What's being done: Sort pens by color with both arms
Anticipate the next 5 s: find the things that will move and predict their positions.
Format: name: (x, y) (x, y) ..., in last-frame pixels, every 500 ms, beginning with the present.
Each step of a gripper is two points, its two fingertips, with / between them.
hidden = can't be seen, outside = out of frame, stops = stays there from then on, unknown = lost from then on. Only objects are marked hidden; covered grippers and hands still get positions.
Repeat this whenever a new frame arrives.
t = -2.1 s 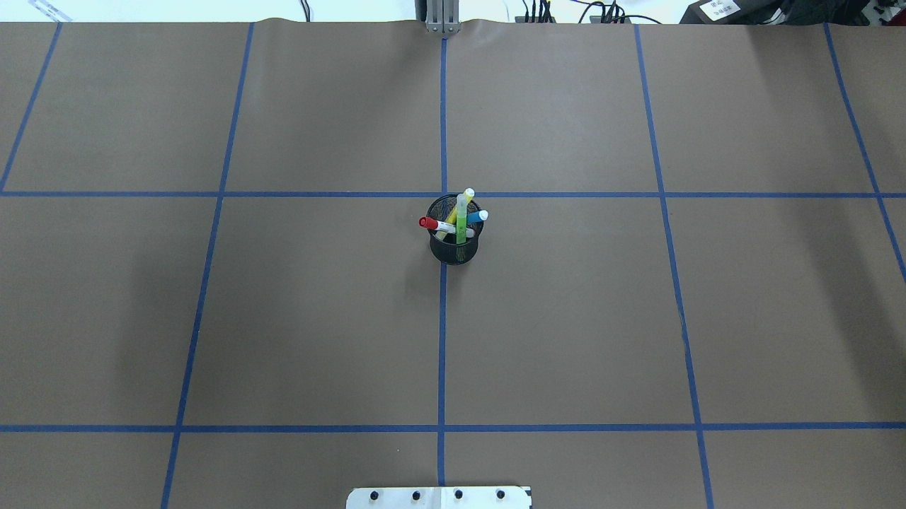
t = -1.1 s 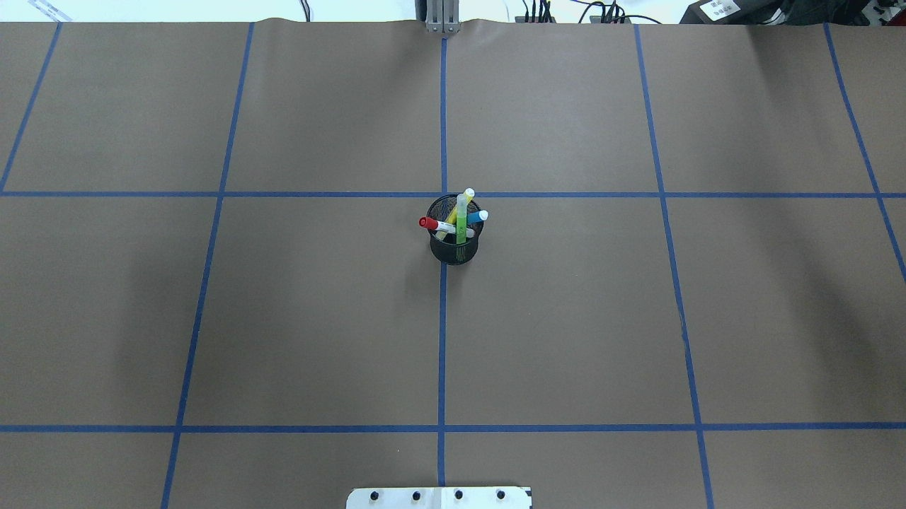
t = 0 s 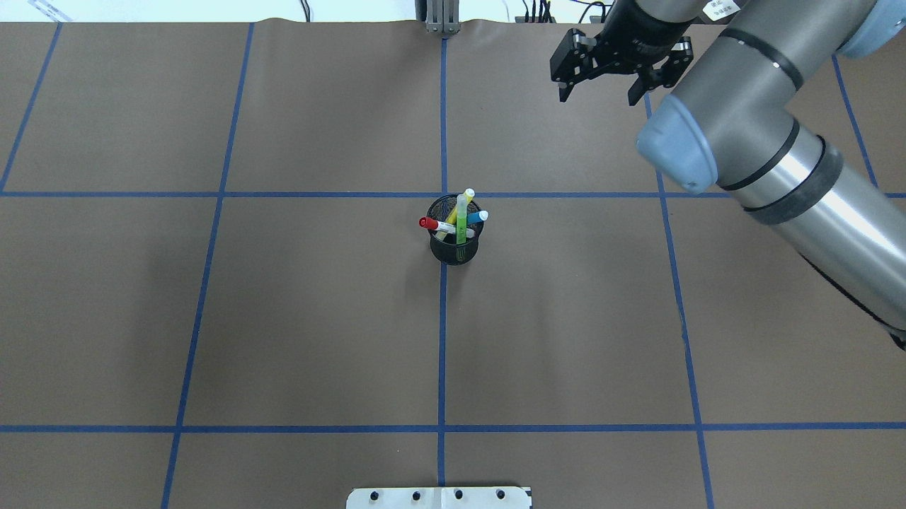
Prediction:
robot's left gripper: outside outside outside outside outside outside outside outside outside outside outside/(46, 72)
robot's right gripper: (563, 99)/(626, 102) (505, 159)/(561, 144) (472, 194)/(522, 179) (471, 203)/(517, 203) (475, 212)/(514, 216) (470, 212)/(502, 216) (471, 215)/(498, 218) (472, 216)/(495, 219) (470, 215)/(492, 219) (473, 214)/(489, 217) (470, 212)/(485, 215)

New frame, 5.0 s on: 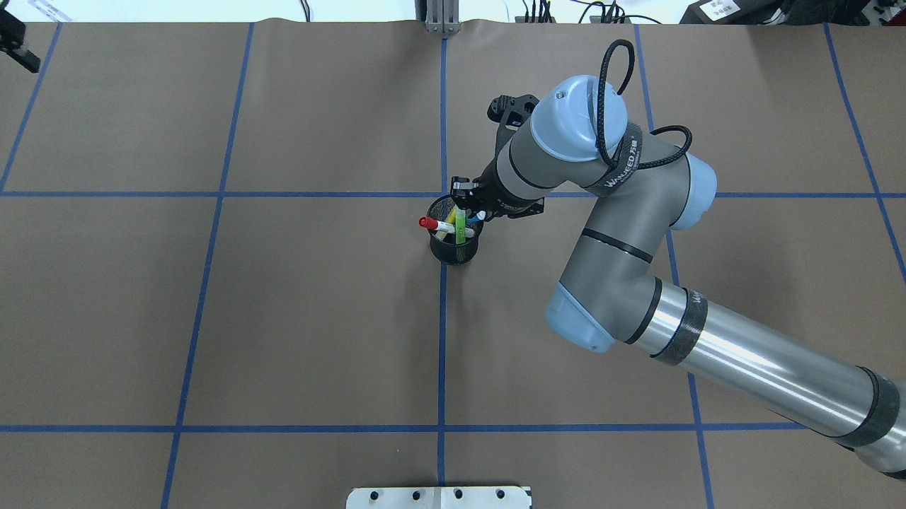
blue pen: (462, 225) (460, 223) (459, 221) (460, 192) (526, 121) (571, 62) (568, 55) (547, 95) (526, 135) (508, 146) (504, 146)
robot's left gripper: outside/(40, 71) (100, 119)/(159, 103) (191, 169)/(245, 149) (255, 202)/(307, 178) (317, 228)/(370, 204) (369, 236)/(419, 211) (392, 239)/(440, 215) (409, 241)/(448, 219) (421, 240)/(443, 227) (426, 235)/(439, 228) (425, 233)/(439, 225)
robot's right gripper: (470, 212)/(485, 215) (469, 212)/(483, 215) (466, 208)/(477, 210) (467, 179)/(478, 182) (537, 104)/(548, 109) (595, 38)/(605, 41) (569, 55)/(578, 58) (546, 95)/(555, 98) (536, 115)/(548, 119) (548, 94)/(585, 110) (621, 62)/(665, 85)

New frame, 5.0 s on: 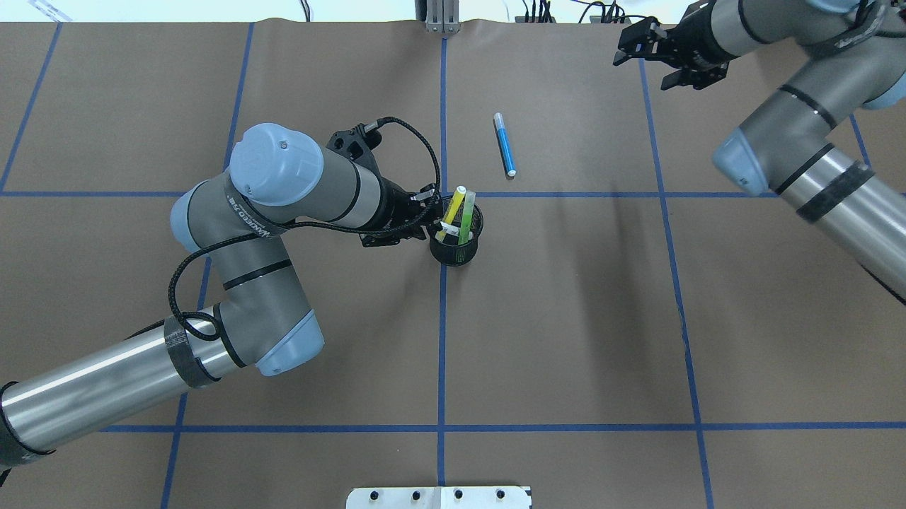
white marker with red cap: (446, 228) (446, 228) (446, 227) (440, 202) (429, 154) (440, 66) hidden hidden (453, 109) (454, 116) (460, 123)
robot's left gripper: (426, 233)/(439, 225) (422, 229)/(438, 220) (425, 226)/(434, 221) (424, 199)/(433, 193) (407, 154)/(417, 148) (420, 64)/(431, 57) (437, 45)/(447, 39) (445, 90)/(455, 84) (447, 111)/(457, 106) (449, 118)/(459, 113) (453, 122)/(464, 117)
robot's right gripper: (617, 63)/(660, 85) (688, 75)/(742, 91) (713, 73)/(778, 86) (718, 63)/(785, 78) (710, 58)/(778, 73) (700, 57)/(769, 70) (680, 74)/(746, 76) (677, 78)/(743, 77) (673, 82)/(738, 81) (669, 85)/(734, 84) (667, 86)/(732, 85)

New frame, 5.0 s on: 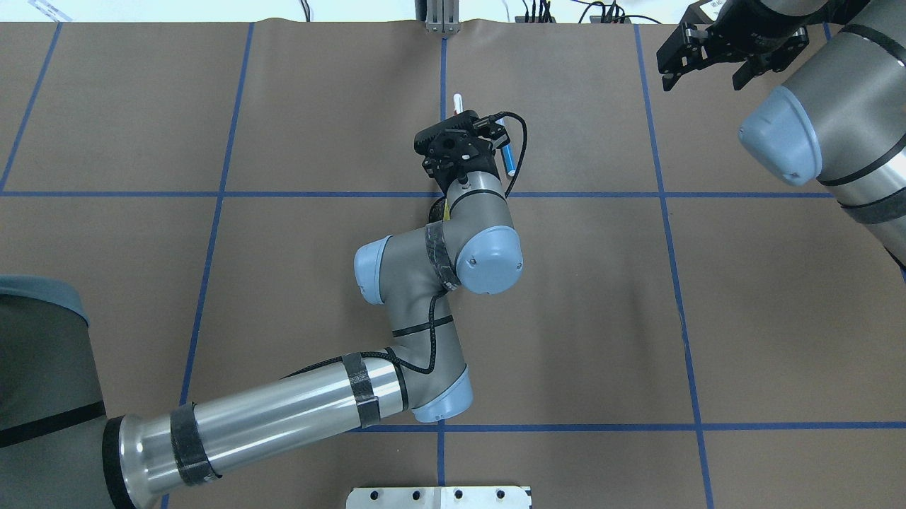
white marker with red cap: (460, 123) hidden hidden hidden hidden (462, 154) stops
robot's left gripper: (454, 122)/(464, 117) (439, 129)/(489, 107) (429, 91)/(485, 76) (317, 84)/(374, 75) (165, 73)/(228, 68) (28, 60)/(97, 64) outside/(18, 82) outside outside stops
robot's right gripper: (667, 86)/(732, 85) (667, 87)/(731, 86) (647, 90)/(712, 96) (591, 94)/(656, 100) (520, 135)/(578, 144) (478, 188)/(518, 196) (460, 225)/(495, 229) (445, 223)/(479, 224) (452, 223)/(480, 224) (457, 212)/(481, 212) (450, 209)/(474, 209)

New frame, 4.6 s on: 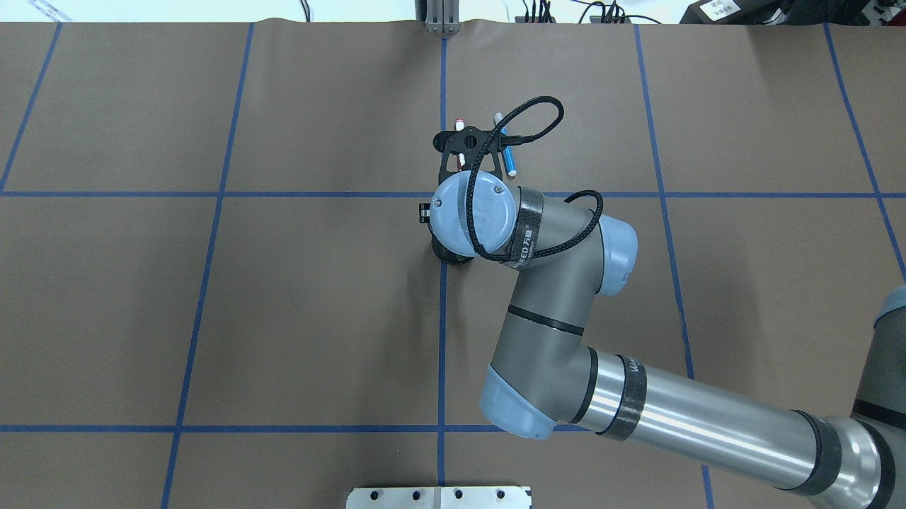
robot's right gripper: (457, 212)/(481, 212) (449, 209)/(473, 208) (452, 210)/(475, 209) (455, 206)/(474, 206) (457, 204)/(474, 203) (459, 204)/(477, 204) (461, 205)/(478, 205) (461, 204)/(474, 204) (459, 197)/(472, 197) (463, 191)/(476, 192) (467, 186)/(477, 187)

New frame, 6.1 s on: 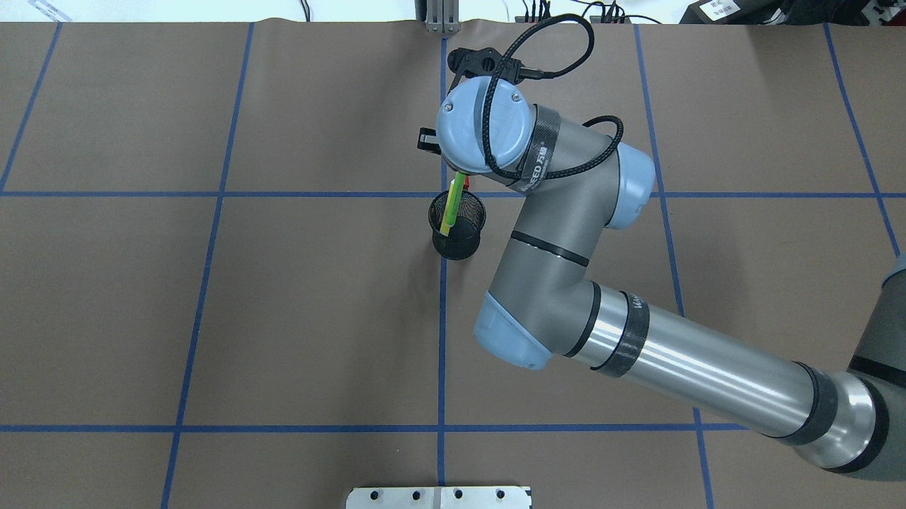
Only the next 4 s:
green pen: (456, 192) (473, 144) (476, 48) (486, 32) (559, 36) (577, 52) (586, 63) (579, 71) (539, 88)
yellow pen: (452, 209) (467, 219) stops
robot's left gripper: outside (16, 35)/(84, 34) (171, 96)/(234, 82) (275, 136)/(335, 123) (335, 154)/(392, 141) (375, 197)/(426, 166) (406, 238)/(443, 188) (403, 250)/(439, 198) (386, 255)/(424, 207)
robot's right gripper: (460, 152)/(471, 154) (484, 101)/(495, 104) outside/(499, 4) outside outside (589, 17)/(601, 18) (590, 16)/(602, 17) (577, 28)/(588, 28) (536, 44)/(547, 44)

